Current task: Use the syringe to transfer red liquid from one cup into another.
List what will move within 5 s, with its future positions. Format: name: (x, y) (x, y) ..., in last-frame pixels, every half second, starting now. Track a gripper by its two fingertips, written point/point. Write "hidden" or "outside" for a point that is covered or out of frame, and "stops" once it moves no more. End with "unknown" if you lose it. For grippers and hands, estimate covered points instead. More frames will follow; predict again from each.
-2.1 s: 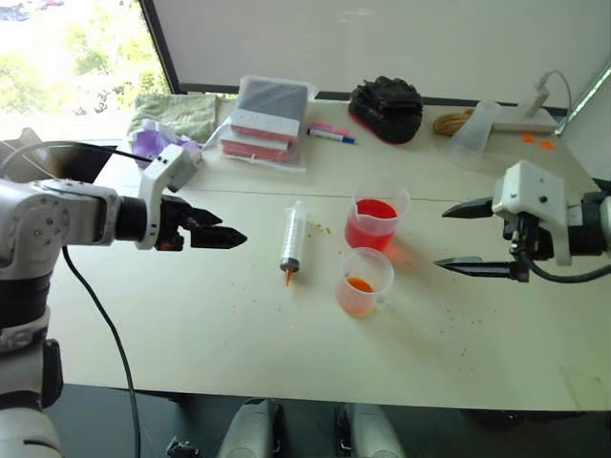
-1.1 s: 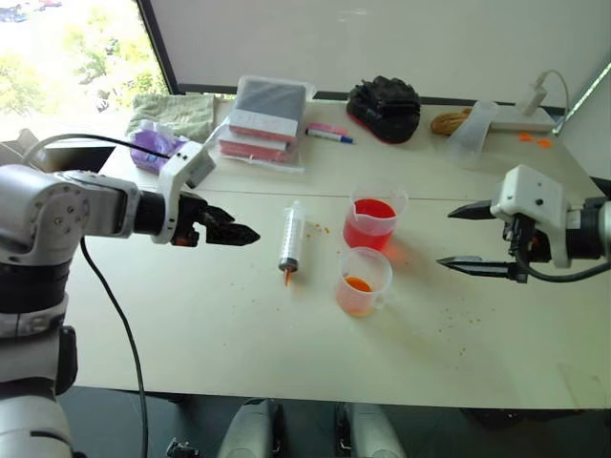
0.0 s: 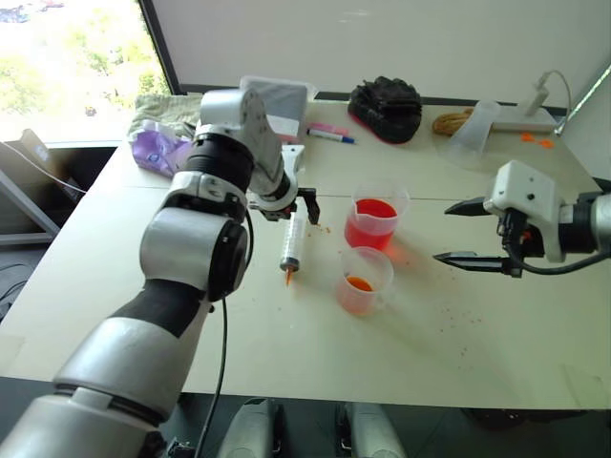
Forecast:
clear syringe with orange tip: (293, 239) (293, 239) (293, 239) (293, 239) (297, 181) (355, 75) (411, 91) (404, 145) (396, 176) (394, 184) (390, 182)
left gripper: (315, 224)/(280, 219) (313, 239)/(278, 235) (315, 242)/(279, 239) (309, 240)/(282, 238) (307, 183)/(289, 181) (373, 82)/(346, 72) (431, 101)/(401, 90) (421, 154)/(395, 142) (412, 185)/(389, 168) (411, 193)/(389, 176) (407, 193)/(385, 175)
right gripper: (432, 257)/(444, 213) (431, 258)/(442, 214) (430, 260)/(442, 218) (431, 260)/(443, 218) (433, 259)/(446, 216) (432, 251)/(450, 208) (432, 231)/(459, 191) (435, 191)/(470, 152) (420, 160)/(458, 128) (407, 149)/(446, 129) (402, 142)/(443, 136)

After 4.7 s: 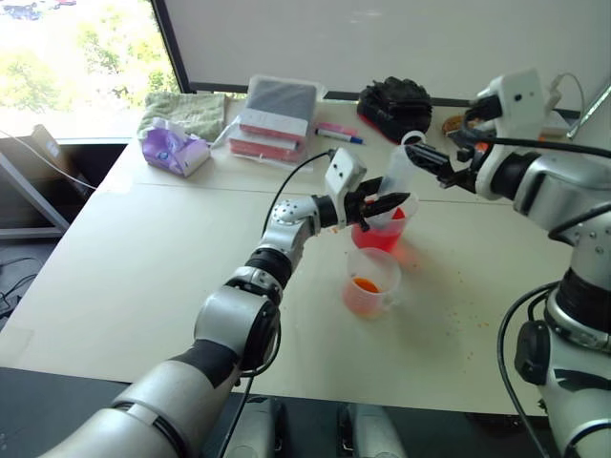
clear syringe with orange tip: (394, 184) (388, 181) (388, 180) (387, 174) (387, 170) (387, 171) (388, 171) (389, 171) (389, 171) (391, 174) (395, 166)
left gripper: (411, 194)/(389, 177) (405, 192)/(383, 175) (403, 191)/(381, 174) (402, 184)/(380, 168) (400, 182)/(379, 167) (401, 184)/(380, 169) (401, 184)/(380, 169) (402, 184)/(380, 169) (403, 185)/(381, 170) (405, 188)/(384, 172) (409, 180)/(387, 165)
right gripper: (405, 146)/(445, 132) (401, 139)/(442, 139) (398, 142)/(424, 141) (400, 130)/(414, 129) (401, 122)/(412, 121) (403, 120)/(412, 119) (404, 119)/(414, 118) (405, 118)/(414, 117) (401, 119)/(417, 117) (402, 125)/(429, 118) (408, 145)/(438, 135)

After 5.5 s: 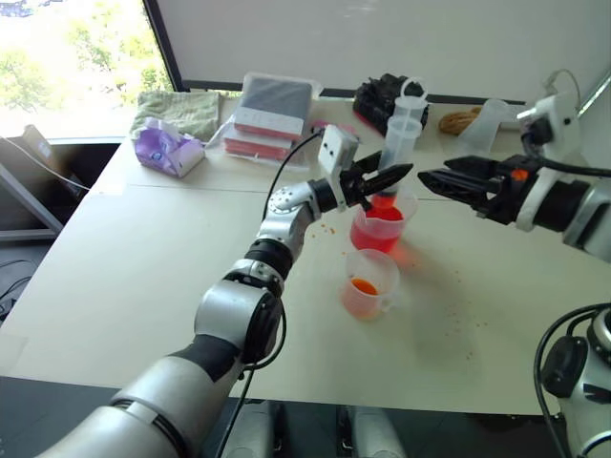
clear syringe with orange tip: (398, 151) (388, 108) (399, 183) (402, 217) (403, 219) (404, 220) (402, 222) (399, 224) (398, 227) stops
left gripper: (413, 164)/(390, 151) (408, 135)/(381, 121) (411, 214)/(388, 188) (408, 250)/(389, 218) (409, 251)/(390, 219) (410, 251)/(391, 219) (409, 252)/(390, 220) stops
right gripper: (417, 175)/(444, 162) (439, 179)/(467, 168) (473, 174)/(505, 162) (480, 167)/(502, 154) (442, 173)/(459, 159) (420, 173)/(447, 161) (411, 173)/(442, 163) (405, 177)/(437, 168) (401, 184)/(432, 176) (400, 192)/(430, 183) (395, 199)/(420, 188)

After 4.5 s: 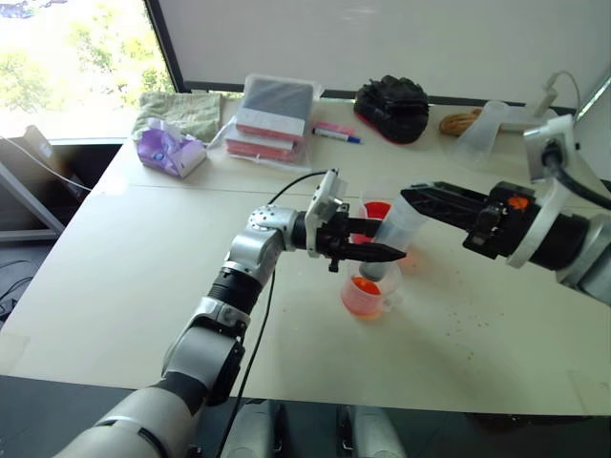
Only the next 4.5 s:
clear syringe with orange tip: (398, 231) (398, 231) (400, 227) (404, 208) (397, 145) (337, 185) (292, 231) (292, 239) (274, 236) (259, 235)
left gripper: (407, 255)/(388, 223) (407, 255)/(388, 223) (410, 249)/(390, 219) (417, 231)/(395, 204) (415, 157)/(390, 144) (354, 185)/(332, 176) (307, 228)/(287, 219) (303, 233)/(276, 222) (288, 218)/(262, 204) (268, 216)/(245, 198)
right gripper: (400, 192)/(430, 183) (395, 199)/(420, 188) (408, 200)/(430, 187) (460, 174)/(483, 162) (496, 144)/(522, 135) (471, 156)/(494, 148) (431, 227)/(448, 203) (419, 253)/(433, 222) (420, 258)/(432, 224) (422, 267)/(432, 234)

